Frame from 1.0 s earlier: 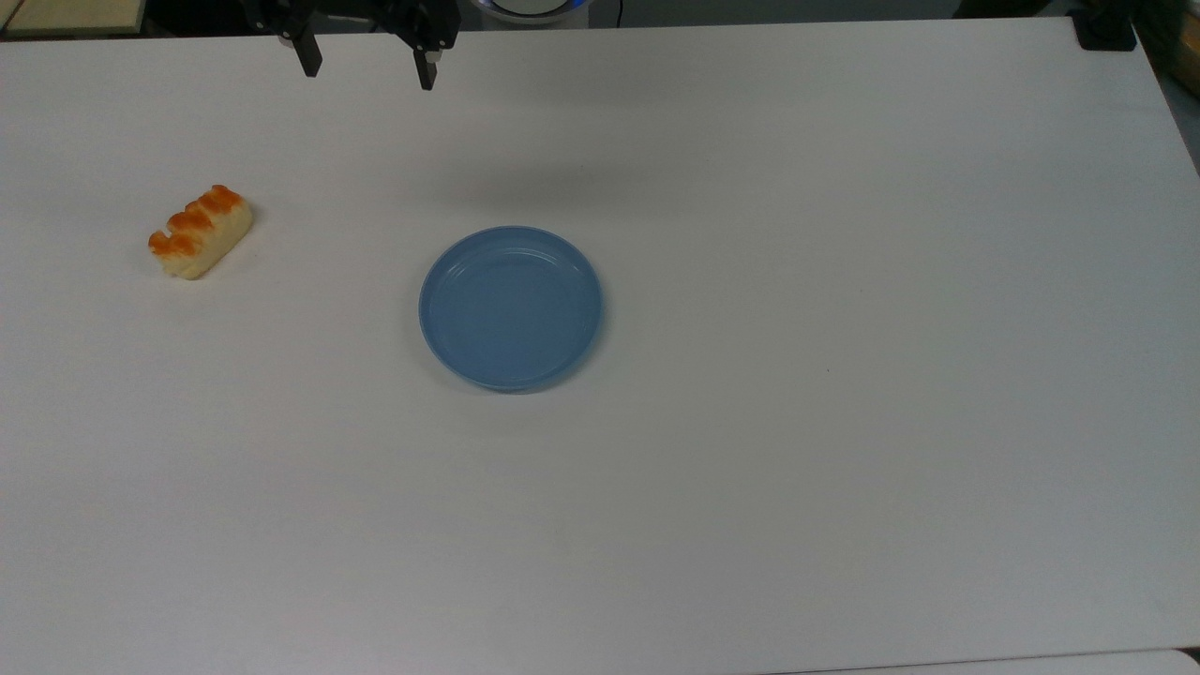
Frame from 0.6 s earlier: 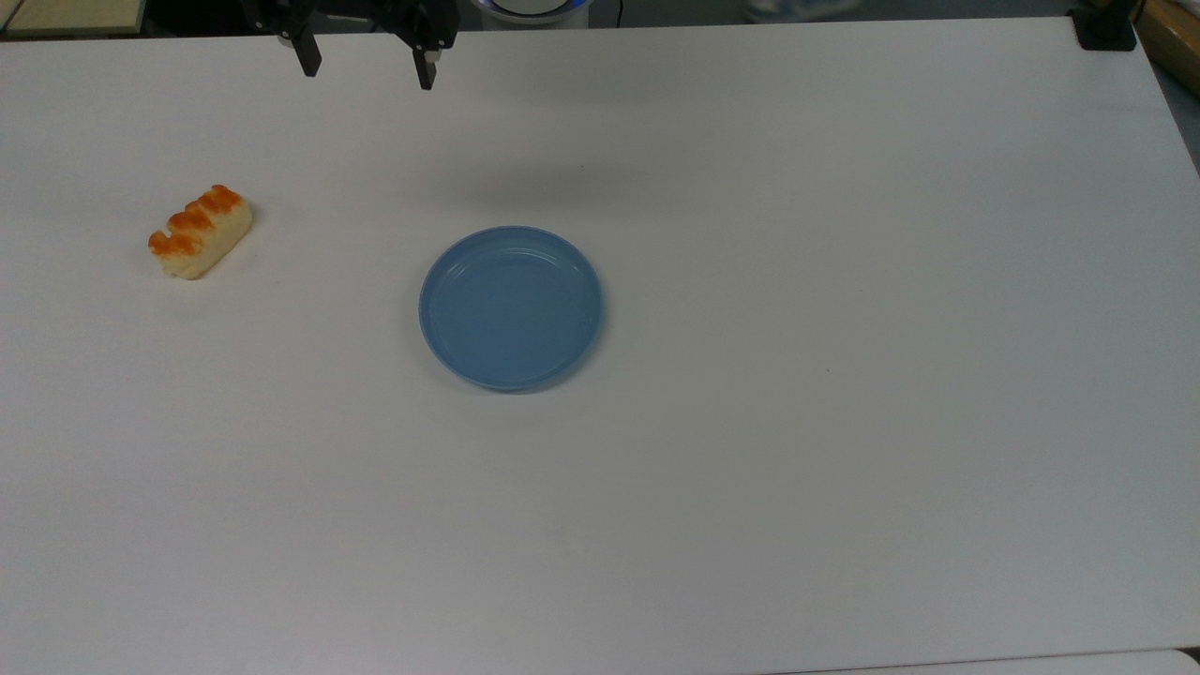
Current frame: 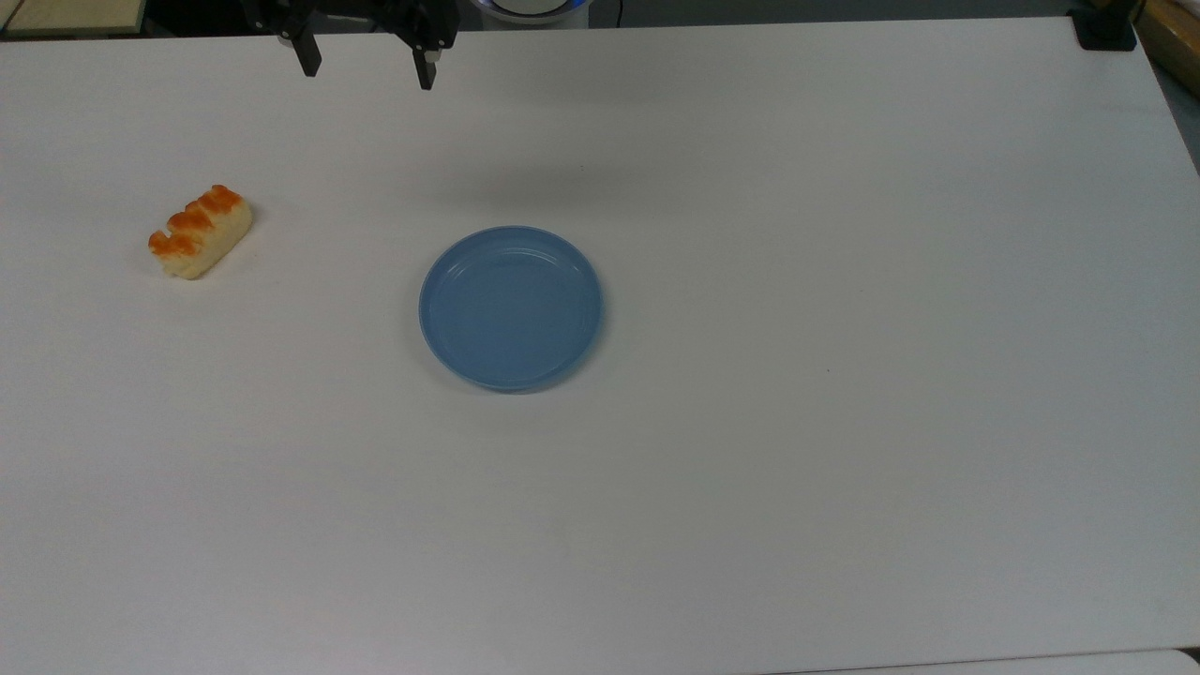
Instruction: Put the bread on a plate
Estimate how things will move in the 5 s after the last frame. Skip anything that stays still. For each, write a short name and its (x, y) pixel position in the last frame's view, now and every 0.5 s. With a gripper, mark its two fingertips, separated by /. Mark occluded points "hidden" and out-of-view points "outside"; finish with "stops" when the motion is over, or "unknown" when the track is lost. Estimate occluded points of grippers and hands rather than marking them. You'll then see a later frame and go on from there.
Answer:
orange-topped bread roll: (201, 232) (201, 232) (201, 232) (201, 232) (201, 232) (201, 232) (201, 231) (216, 235) (300, 258) (440, 292) (512, 319)
gripper: (319, 71)/(423, 83) (317, 69)/(421, 81) (244, 70)/(338, 92) (154, 120)/(225, 159) (144, 185)/(198, 228) (158, 222)/(211, 265) (163, 233)/(215, 273) (182, 253)/(207, 271) (263, 274)/(293, 289) (422, 314)/(459, 328) (491, 330)/(532, 346)

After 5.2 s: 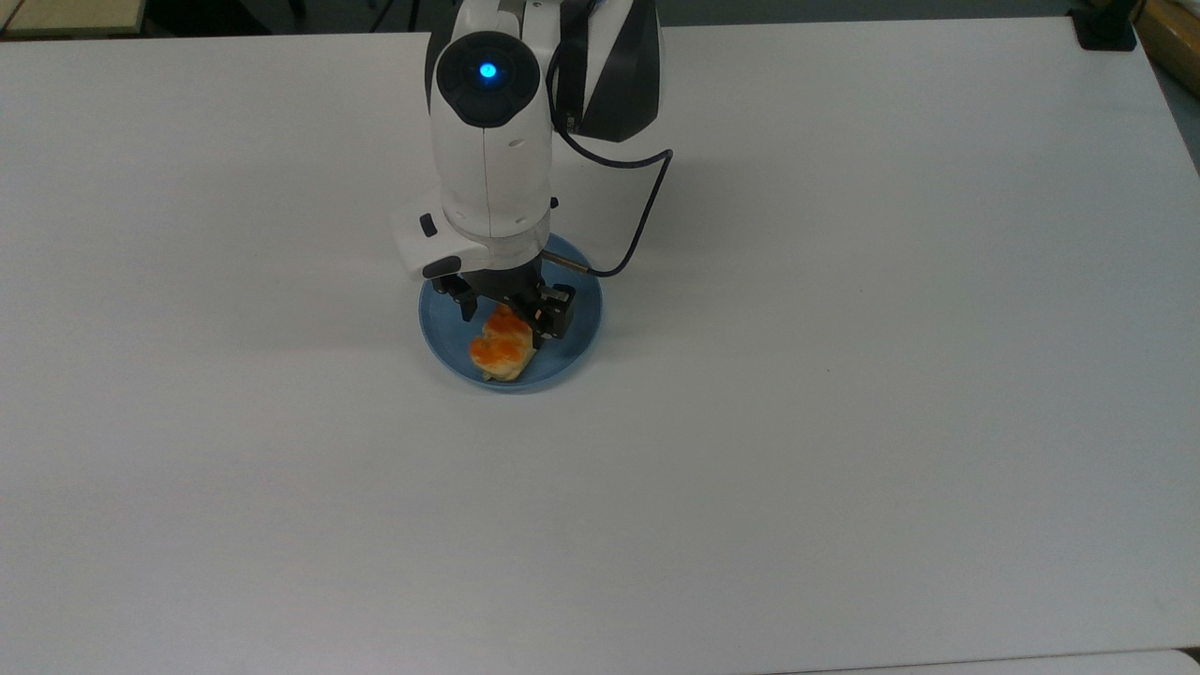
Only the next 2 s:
gripper: (474, 324)/(537, 348) (442, 292)/(522, 323) (416, 158)/(509, 184) (400, 65)/(500, 80) (395, 64)/(494, 79)

